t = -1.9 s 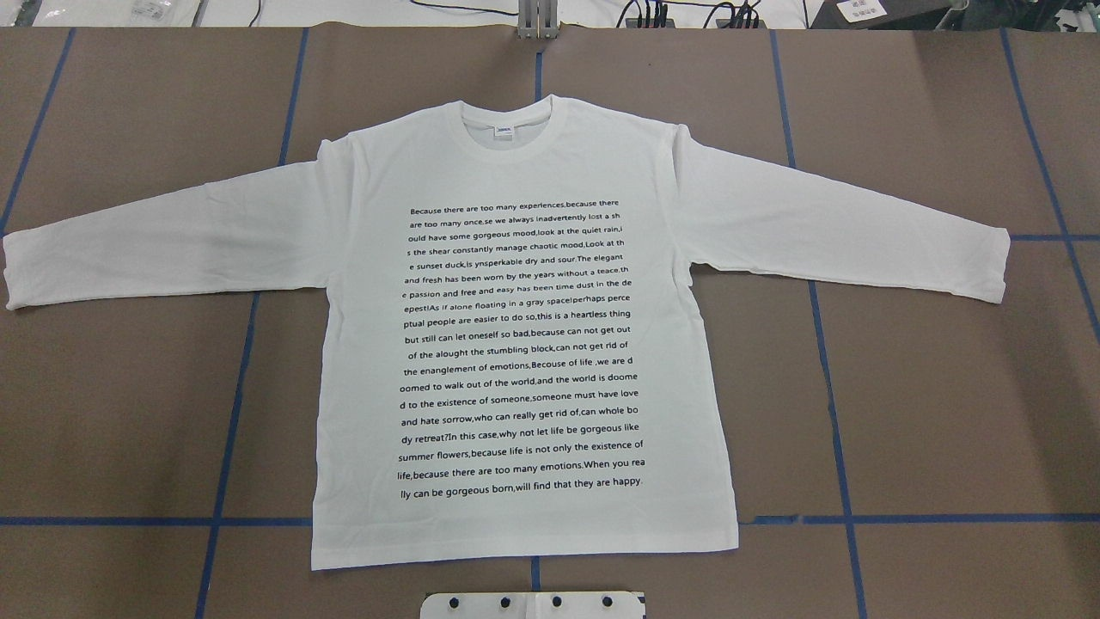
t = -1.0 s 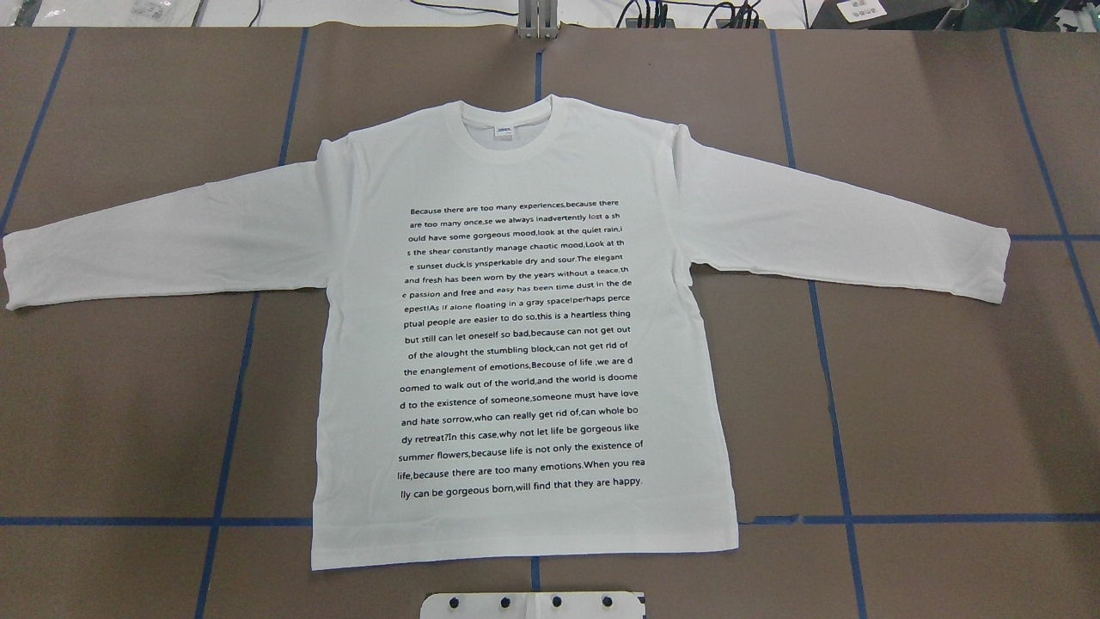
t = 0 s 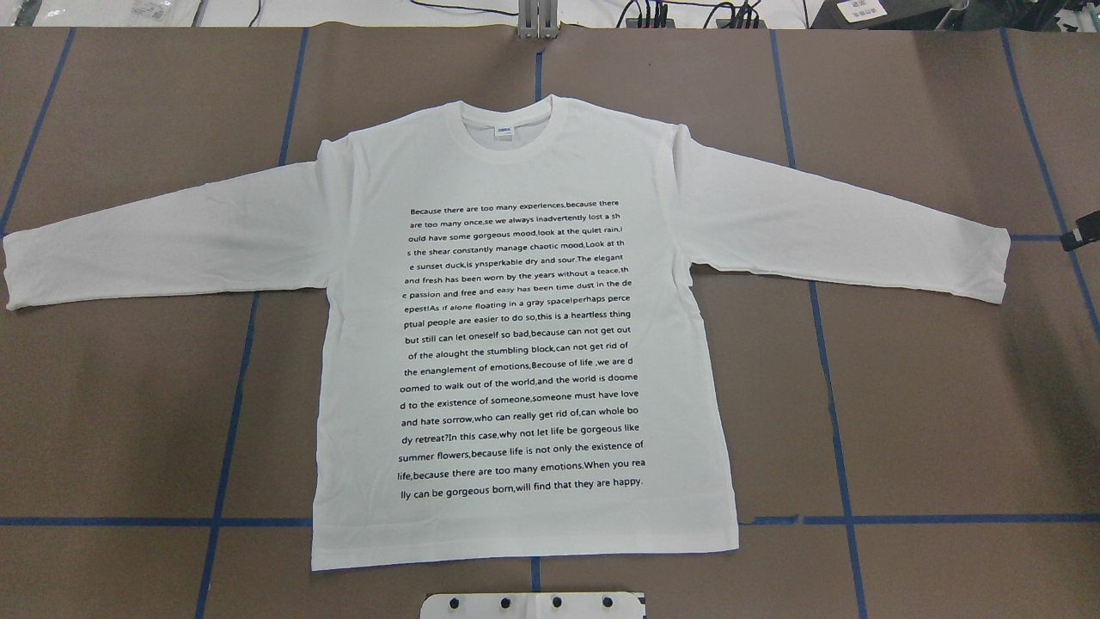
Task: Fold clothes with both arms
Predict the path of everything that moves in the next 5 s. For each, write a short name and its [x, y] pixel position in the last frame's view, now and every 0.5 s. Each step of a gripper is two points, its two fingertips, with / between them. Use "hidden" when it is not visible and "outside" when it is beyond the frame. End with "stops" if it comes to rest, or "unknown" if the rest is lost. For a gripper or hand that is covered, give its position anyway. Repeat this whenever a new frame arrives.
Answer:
white long-sleeved shirt: [514, 322] [514, 322] [514, 322] [514, 322] [514, 322] [514, 322] [513, 322] [508, 322] [496, 323] [480, 325] [475, 327]
robot's right gripper: [1065, 244]/outside [1000, 246]/[1053, 235] [970, 258]/[1022, 245] [968, 260]/[1012, 248] [975, 252]/[1001, 246] [982, 245]/[989, 243] [975, 234]/[976, 233] [897, 190]/[898, 190] [734, 164]/[735, 164] [551, 139]/[552, 140] [412, 178]/[413, 178]

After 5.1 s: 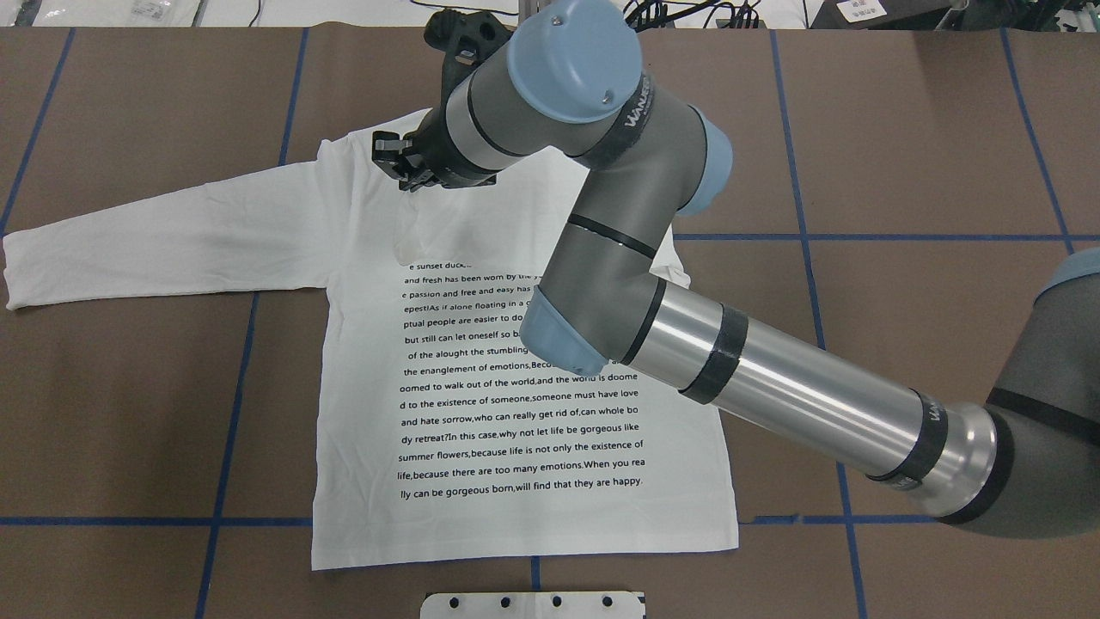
white long-sleeved shirt: [474, 327] [474, 327] [474, 327] [474, 327] [474, 327] [474, 327] [474, 327] [474, 327] [478, 327] [483, 328] [500, 331]
robot's left gripper: outside outside outside outside outside outside/[33, 264] outside/[41, 267] [13, 271]/[31, 268] [32, 261]/[33, 261] [87, 227]/[89, 227] [288, 180]/[290, 179]
robot's right gripper: [407, 183]/[408, 183] [396, 202]/[398, 202] [351, 204]/[399, 210] [375, 192]/[446, 202] [492, 193]/[564, 197] [641, 195]/[714, 188] [682, 196]/[754, 188] [682, 195]/[755, 187] [691, 190]/[764, 182] [727, 194]/[799, 184] [803, 218]/[874, 206]

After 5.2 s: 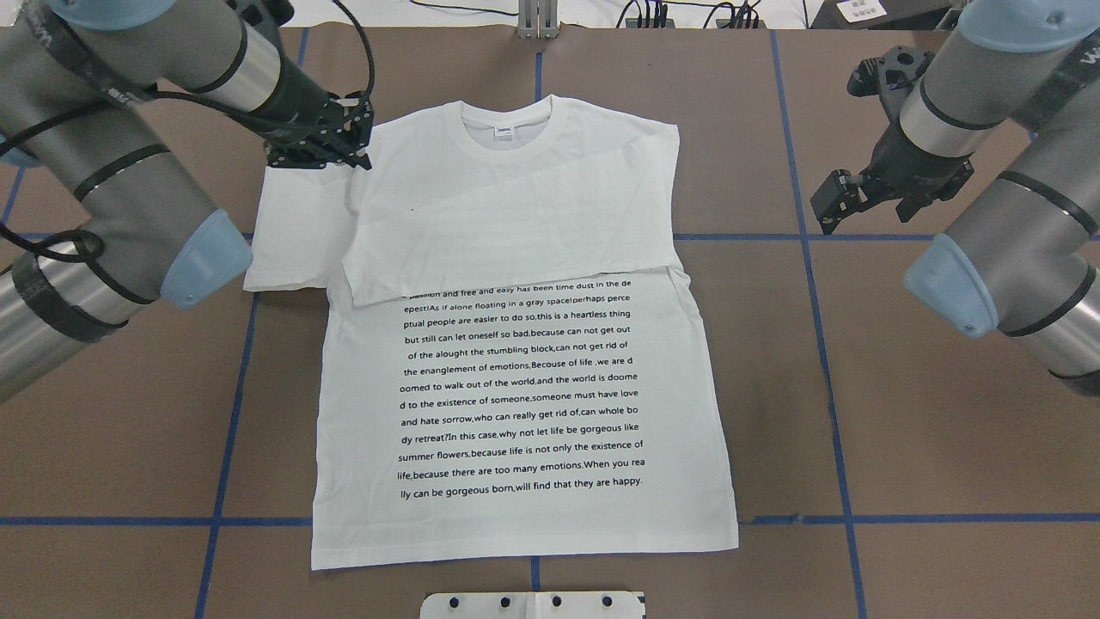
robot's left gripper: [364, 164]/[365, 164] [501, 115]/[503, 113] [552, 163]/[554, 162] [598, 217]/[600, 216] [627, 267]/[633, 263] [607, 273]/[656, 246] [528, 296]/[590, 273] [402, 334]/[469, 323] [304, 366]/[374, 360] [294, 370]/[364, 364] [294, 370]/[364, 364]
robot's right gripper: [825, 229]/[895, 217] [838, 234]/[909, 223] [839, 235]/[910, 225] [839, 236]/[910, 226] [836, 236]/[907, 226] [820, 246]/[890, 237] [766, 289]/[832, 289] [719, 395]/[786, 398] [676, 493]/[744, 496] [685, 515]/[752, 517] [689, 518]/[749, 520]

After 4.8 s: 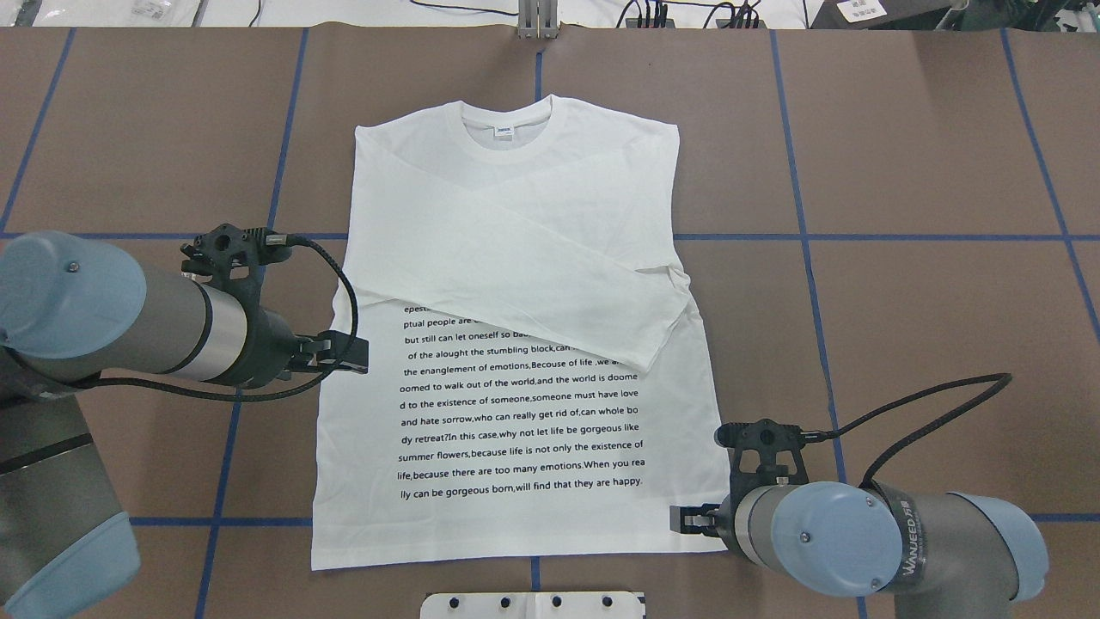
robot's left gripper: [294, 370]/[364, 364] [295, 369]/[365, 364] [296, 369]/[366, 363] [297, 369]/[367, 363] [299, 368]/[369, 362] [299, 368]/[370, 362] [300, 367]/[370, 361] [291, 372]/[361, 364] [285, 448]/[355, 428] [295, 537]/[364, 513] [295, 556]/[362, 534]
robot's right gripper: [688, 517]/[752, 519] [693, 522]/[748, 524] [695, 530]/[747, 531] [697, 530]/[749, 532] [699, 527]/[752, 529] [708, 527]/[745, 529] [726, 527]/[728, 527] [723, 523]/[725, 523] [712, 511]/[713, 511] stops

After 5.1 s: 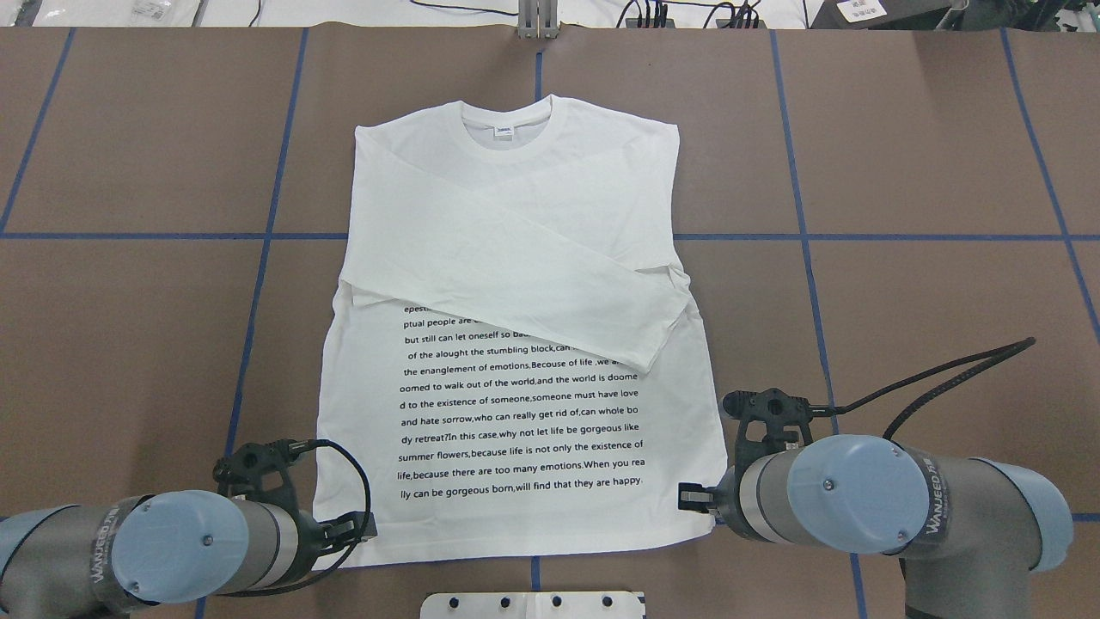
white long-sleeved shirt: [519, 339] [519, 339] [519, 339] [519, 339] [514, 361] [523, 356] [534, 348] [539, 334] [539, 311] [537, 293] [533, 289]
robot's left gripper: [295, 557]/[362, 534] [302, 557]/[358, 538] [318, 554]/[345, 545] [335, 552]/[337, 552] [319, 575]/[322, 574] [302, 613]/[304, 612] [310, 577]/[313, 576] [294, 357]/[296, 356] [322, 241]/[324, 240] [348, 207]/[350, 206] [348, 200]/[350, 199]
robot's right gripper: [709, 504]/[711, 504] [710, 499]/[712, 499] [711, 494]/[713, 495] [712, 487]/[714, 487] [744, 497]/[747, 497] [829, 587]/[831, 587] [808, 526]/[810, 527] [777, 326]/[779, 327] [728, 180]/[730, 181] [717, 169]/[719, 169] [708, 183]/[709, 183]

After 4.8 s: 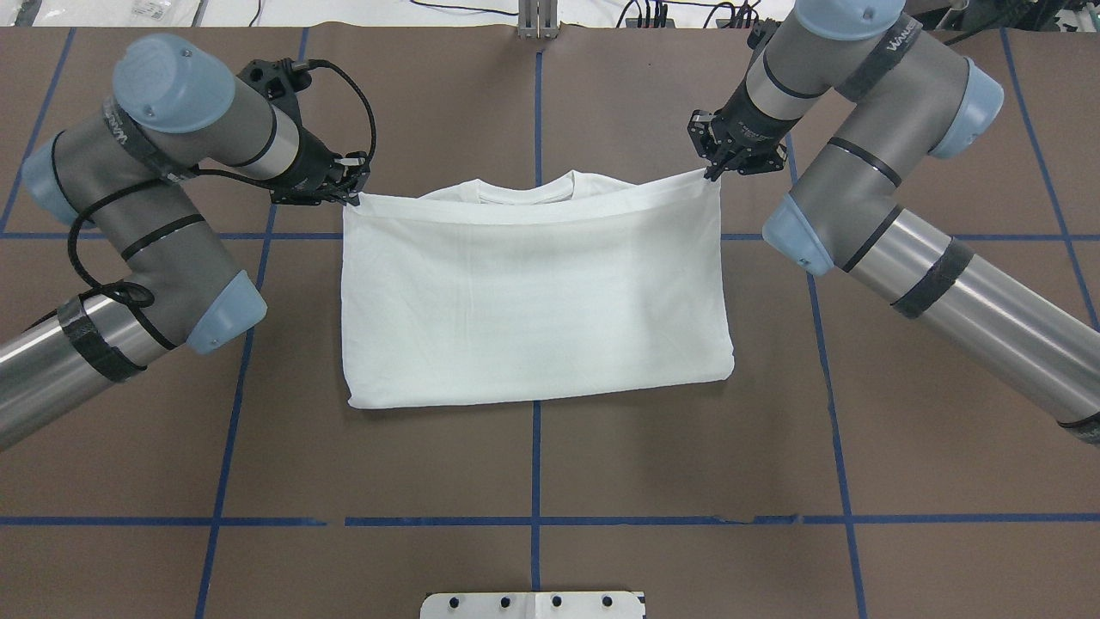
white long-sleeved shirt: [534, 291] [531, 287] [528, 284] [528, 284] [528, 284] [528, 284] [528, 285] [548, 302] [596, 340] [643, 377] [670, 399]
robot's left gripper: [352, 202]/[354, 201] [343, 202]/[345, 202] [353, 196]/[354, 195] [335, 189]/[362, 181] [305, 187]/[364, 170] [303, 188]/[362, 169] [302, 188]/[361, 170] [301, 188]/[361, 170] [306, 186]/[367, 168] [311, 186]/[372, 168] [318, 194]/[379, 176]
robot's right gripper: [709, 176]/[711, 177] [709, 186]/[710, 186] [701, 182]/[704, 183] [679, 181]/[718, 196] [686, 266]/[746, 289] [674, 348]/[735, 366] [682, 358]/[736, 374] [704, 366]/[717, 370] [763, 383]/[765, 383] [817, 470]/[819, 471] outside

